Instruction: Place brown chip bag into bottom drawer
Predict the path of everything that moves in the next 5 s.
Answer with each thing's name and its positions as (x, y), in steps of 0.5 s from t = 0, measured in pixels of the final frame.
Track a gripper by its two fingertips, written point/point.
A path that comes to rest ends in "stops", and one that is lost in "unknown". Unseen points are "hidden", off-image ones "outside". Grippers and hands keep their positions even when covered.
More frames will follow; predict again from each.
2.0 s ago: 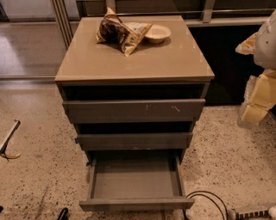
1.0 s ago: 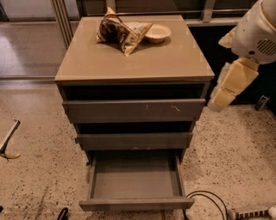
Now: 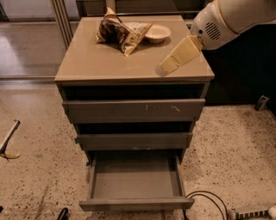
brown chip bag: (121, 33) (121, 33) (121, 33) (121, 33) (121, 33) (121, 33) (121, 33) (121, 33) (121, 33) (115, 32) (113, 31)
robot gripper: (160, 73)/(158, 69) (152, 53)/(150, 50) (143, 34)/(141, 31) (130, 34)/(128, 31) (120, 37)/(119, 34) (119, 35)/(118, 32) (118, 34)/(117, 31) (120, 34)/(119, 31) (117, 36)/(117, 32) (116, 37)/(117, 32) (119, 36)/(119, 30)

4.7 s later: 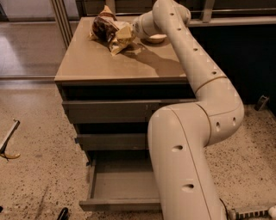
brown chip bag: (113, 31) (113, 30) (118, 28) (126, 25) (134, 23) (144, 27) (151, 31) (153, 33) (154, 26) (161, 23) (169, 27)
robot gripper: (116, 37)/(117, 32) (120, 35)/(120, 30) (127, 30)/(127, 24) (135, 22)/(135, 17) (141, 13)/(142, 9) (152, 14)/(154, 10) (161, 16)/(163, 11) (164, 17)/(166, 12) (166, 8)/(169, 3) (178, 2)/(180, 1) (187, 0)/(190, 0)

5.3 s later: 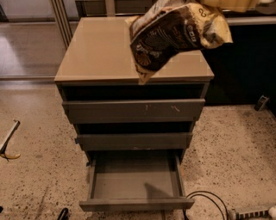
brown chip bag: (175, 31) (182, 51) (170, 88) (162, 116) (158, 132) (154, 143) (149, 153) (148, 156) (144, 159) (139, 162) (130, 176)
robot gripper: (193, 0)/(195, 0) (198, 25)/(201, 19) (180, 70)/(183, 63) (166, 101)/(169, 95) (160, 120)/(162, 115) (155, 132)/(157, 128) (150, 146)/(151, 142) (149, 151)/(150, 147) (144, 156)/(145, 151) (136, 162)/(137, 157) (131, 168)/(131, 164)

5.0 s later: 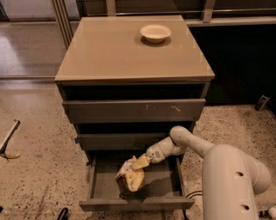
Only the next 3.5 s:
brown chip bag: (130, 176) (131, 177) (130, 183) (133, 187) (135, 188) stops
robot gripper: (131, 168)/(131, 164) (130, 171)/(131, 167) (130, 176)/(130, 172) (132, 182)/(133, 177) (135, 185)/(135, 180) (137, 185)/(136, 180) (140, 184)/(138, 177) (136, 184)/(136, 179)

